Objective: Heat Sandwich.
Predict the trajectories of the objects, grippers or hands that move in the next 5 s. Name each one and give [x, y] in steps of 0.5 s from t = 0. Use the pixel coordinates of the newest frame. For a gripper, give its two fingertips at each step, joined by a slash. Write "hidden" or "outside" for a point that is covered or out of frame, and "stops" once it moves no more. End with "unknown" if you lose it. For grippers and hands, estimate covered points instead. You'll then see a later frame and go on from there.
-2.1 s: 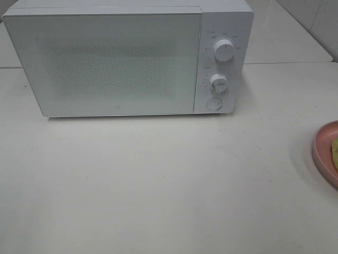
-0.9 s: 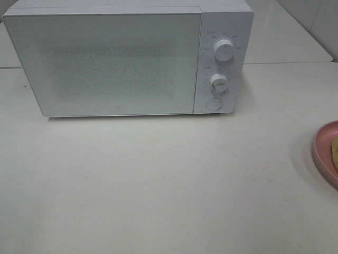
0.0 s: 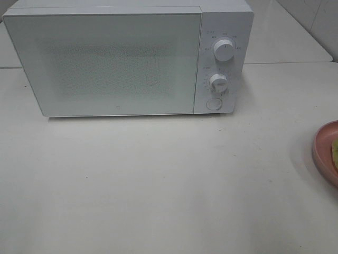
black robot gripper: outside [321, 70]/[337, 69] [299, 78]/[328, 76] [275, 88]/[316, 85] [251, 102]/[296, 98] [235, 115]/[281, 114] [237, 111]/[279, 120] [246, 109]/[268, 131] [255, 113]/[258, 139] [248, 119]/[249, 125] [240, 116]/[241, 122]

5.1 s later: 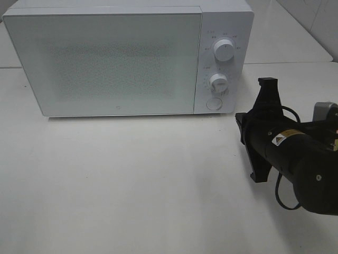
white microwave door: [109, 63] [109, 63] [109, 63] [109, 63] [109, 63] [109, 63] [94, 88] [67, 114] [48, 125] stops
black robot gripper: [239, 116]/[240, 122] [221, 112]/[222, 117] [215, 105]/[215, 109] [213, 102]/[214, 107] [213, 102]/[214, 106] [213, 102]/[213, 105] [212, 101]/[213, 105] [212, 101]/[213, 105] [212, 102]/[213, 106] [215, 107]/[216, 111] [221, 115]/[224, 124]

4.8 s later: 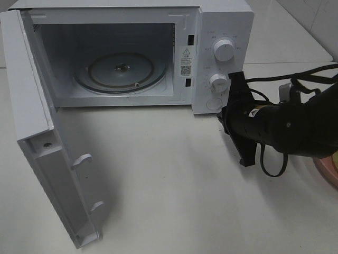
black robot gripper: [219, 113]/[220, 117] [225, 119]/[230, 133] [240, 139]/[250, 152] [260, 169]/[278, 173] [288, 170]/[319, 167] [293, 161]/[337, 155] [286, 167]/[335, 160] [292, 173]/[330, 165] [315, 171]/[325, 164] [323, 170]/[328, 163] [327, 169]/[333, 162]

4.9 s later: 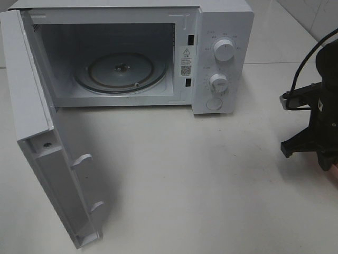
pink plate with sandwich: [337, 151] hidden hidden hidden hidden [303, 161] [273, 159] [243, 153] [212, 151] [191, 158] [191, 147]
black robot gripper: [326, 169]/[332, 162] [331, 170]/[337, 164] [337, 177]/[337, 170] [329, 176]/[329, 175] [320, 174]/[320, 180] [312, 172]/[312, 184] [288, 155]/[290, 169] [263, 146]/[266, 162] [238, 147]/[242, 164] [224, 153]/[227, 169] [224, 146]/[227, 160]

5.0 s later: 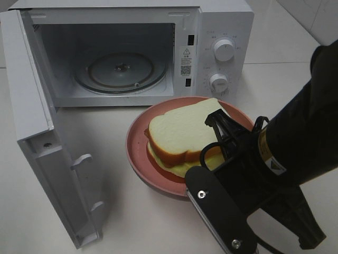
pink plate with sandwich: [191, 147] [178, 136] [153, 126] [134, 113] [123, 101] [117, 91] [113, 80] [115, 73] [118, 69] [120, 70] [120, 72]
black robot gripper: [224, 146]/[227, 160] [212, 139]/[214, 152] [185, 130]/[187, 142] [164, 116]/[166, 127] [151, 104]/[153, 114] [143, 95]/[145, 104] [137, 85]/[139, 94] [135, 79]/[137, 88] [135, 77]/[136, 85] [135, 73]/[137, 89] [135, 64]/[136, 99]

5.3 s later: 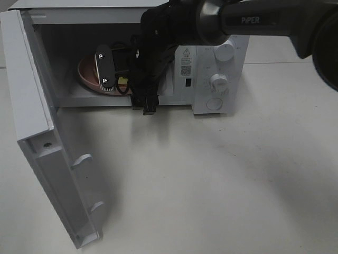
black robot gripper: [135, 59]/[136, 105] [144, 56]/[143, 109] [155, 53]/[152, 107] [178, 56]/[166, 113] [212, 70]/[194, 129] [261, 85]/[239, 144] outside outside outside outside outside

